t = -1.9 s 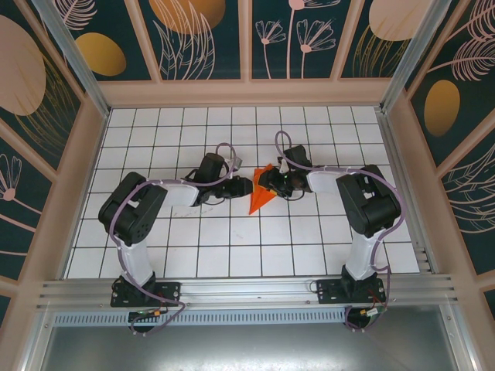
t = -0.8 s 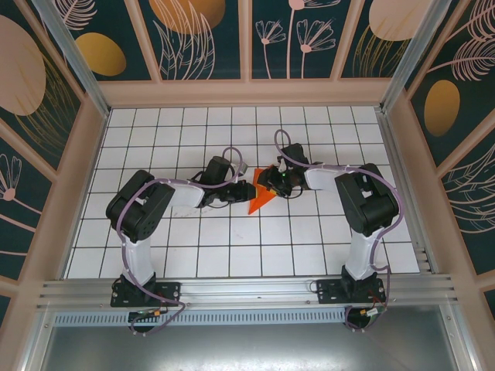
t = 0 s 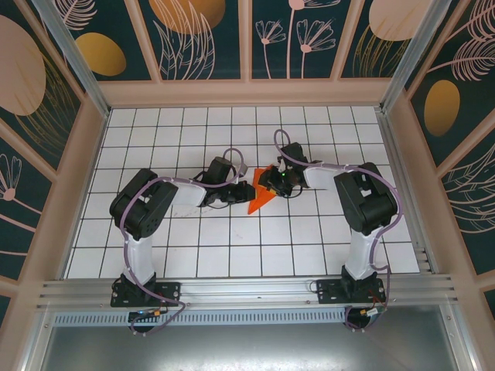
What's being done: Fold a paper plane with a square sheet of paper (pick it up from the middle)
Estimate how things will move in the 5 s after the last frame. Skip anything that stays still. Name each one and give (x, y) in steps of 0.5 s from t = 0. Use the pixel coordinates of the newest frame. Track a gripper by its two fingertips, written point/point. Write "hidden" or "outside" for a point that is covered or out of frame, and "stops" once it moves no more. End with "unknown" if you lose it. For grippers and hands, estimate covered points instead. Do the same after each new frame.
robot's right gripper: (260, 185)/(268, 190) (260, 186)/(268, 191) (260, 187)/(268, 191) (260, 187)/(268, 191) (261, 188)/(268, 192) (261, 188)/(269, 192) (261, 188)/(268, 192) (260, 186)/(268, 189) (267, 173)/(272, 175) (259, 187)/(259, 188) (263, 184)/(263, 184)

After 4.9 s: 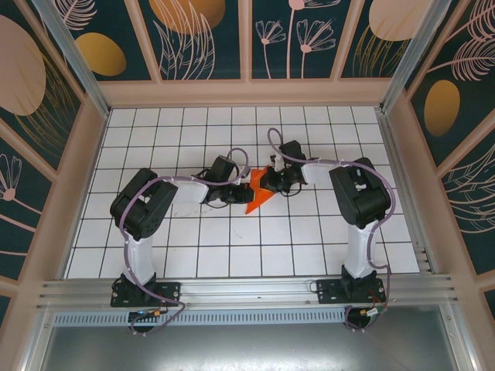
robot's left gripper: (252, 198)/(253, 198) (251, 199)/(251, 199) (250, 199)/(250, 199) (249, 200)/(250, 200) (249, 199)/(250, 199) (249, 199)/(250, 199) (252, 188)/(253, 188) (254, 193)/(255, 193) (248, 208)/(249, 207) (245, 210)/(246, 210) (240, 214)/(240, 214)
robot's right gripper: (260, 187)/(261, 187) (271, 176)/(271, 176) (255, 188)/(255, 189) (267, 171)/(267, 171) (271, 161)/(272, 161) (258, 183)/(258, 183) stops

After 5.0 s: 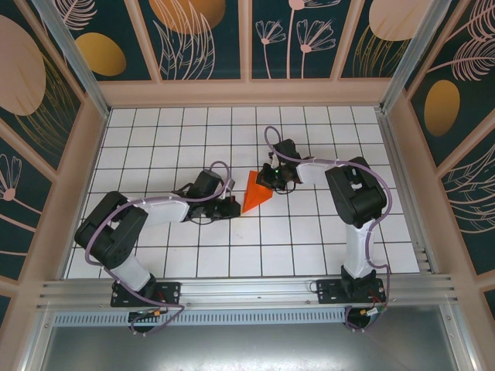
robot's left gripper: (241, 213)/(241, 213) (243, 197)/(243, 197) (248, 191)/(249, 191) (252, 202)/(253, 202) (248, 210)/(249, 210) (238, 219)/(239, 219) (247, 200)/(247, 200) (245, 209)/(245, 209) stops
robot's right gripper: (258, 184)/(258, 184) (257, 183)/(258, 184) (257, 183)/(258, 184) (257, 183)/(258, 184) (257, 183)/(258, 184) (257, 184)/(258, 184) (257, 183)/(258, 184) (257, 183)/(258, 183) (248, 190)/(248, 190) (247, 197)/(248, 197) (247, 196)/(247, 197)

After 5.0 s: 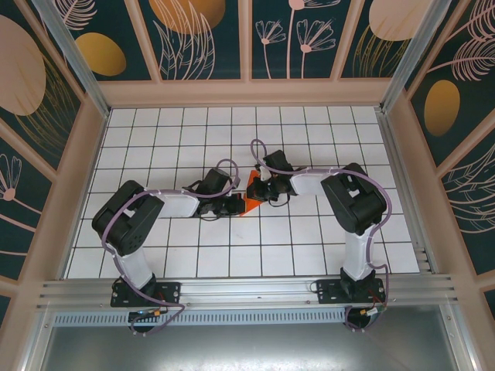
orange folded paper: (258, 189) (258, 189) (258, 189) (259, 189) (258, 189) (256, 189) (253, 188) (252, 188) (251, 180) (246, 165) (238, 162)
robot's left gripper: (244, 209)/(245, 209) (244, 209)/(245, 209) (243, 210)/(244, 210) (244, 209)/(244, 209) (235, 178)/(252, 177) (212, 175)/(234, 170) (209, 179)/(230, 173) (211, 180)/(230, 173) (213, 184)/(228, 174) (225, 180)/(233, 169) (231, 178)/(235, 170)
robot's right gripper: (247, 197)/(247, 197) (247, 198)/(248, 199) (263, 184)/(263, 184) (275, 167)/(275, 167) (271, 169)/(280, 176) (254, 183)/(263, 190) (248, 182)/(254, 186) (247, 184)/(251, 187) (249, 175)/(249, 175) (243, 161)/(244, 162) (235, 160)/(236, 160)

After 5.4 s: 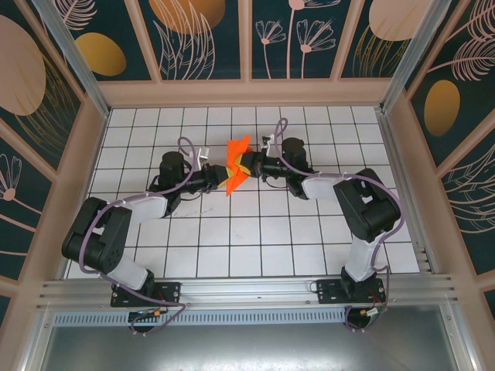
orange folded paper: (238, 164) (222, 167) (207, 170) (201, 176) (201, 177) (204, 178) (221, 186) (230, 189) (229, 188) (232, 188) (234, 189)
robot's left gripper: (232, 175)/(233, 174) (218, 171)/(219, 170) (191, 175)/(191, 175) (201, 179)/(221, 180) (173, 180)/(195, 169) (164, 187)/(183, 171) (169, 185)/(187, 170) (181, 186)/(196, 172) (190, 190)/(204, 176) (203, 194)/(217, 182) (212, 196)/(222, 187)
robot's right gripper: (235, 161)/(236, 163) (251, 160)/(259, 167) (265, 164)/(277, 172) (266, 165)/(278, 173) (219, 181)/(223, 182) (195, 185)/(198, 186) (216, 194)/(220, 193) (232, 192)/(240, 190) (231, 193)/(239, 194) (237, 191)/(243, 193) (239, 193)/(246, 196)

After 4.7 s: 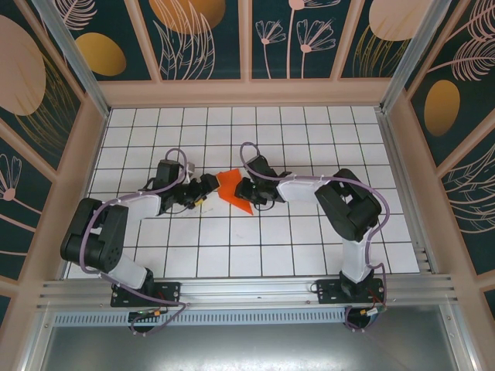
robot's left gripper: (206, 197)/(219, 185) (214, 198)/(223, 189) (218, 200)/(225, 193) (224, 198)/(227, 195) (227, 197)/(230, 194) (229, 195)/(229, 195) (229, 192)/(229, 192) (229, 191)/(229, 191) (227, 191)/(229, 188) (209, 177)/(216, 167) (207, 184)/(217, 171)
robot's right gripper: (239, 193)/(245, 196) (241, 193)/(247, 196) (241, 193)/(247, 196) (241, 193)/(247, 196) (241, 193)/(247, 196) (239, 187)/(251, 186) (238, 204)/(250, 195) (237, 203)/(246, 194) (238, 197)/(241, 195) (241, 194)/(242, 194) (244, 190)/(244, 190)

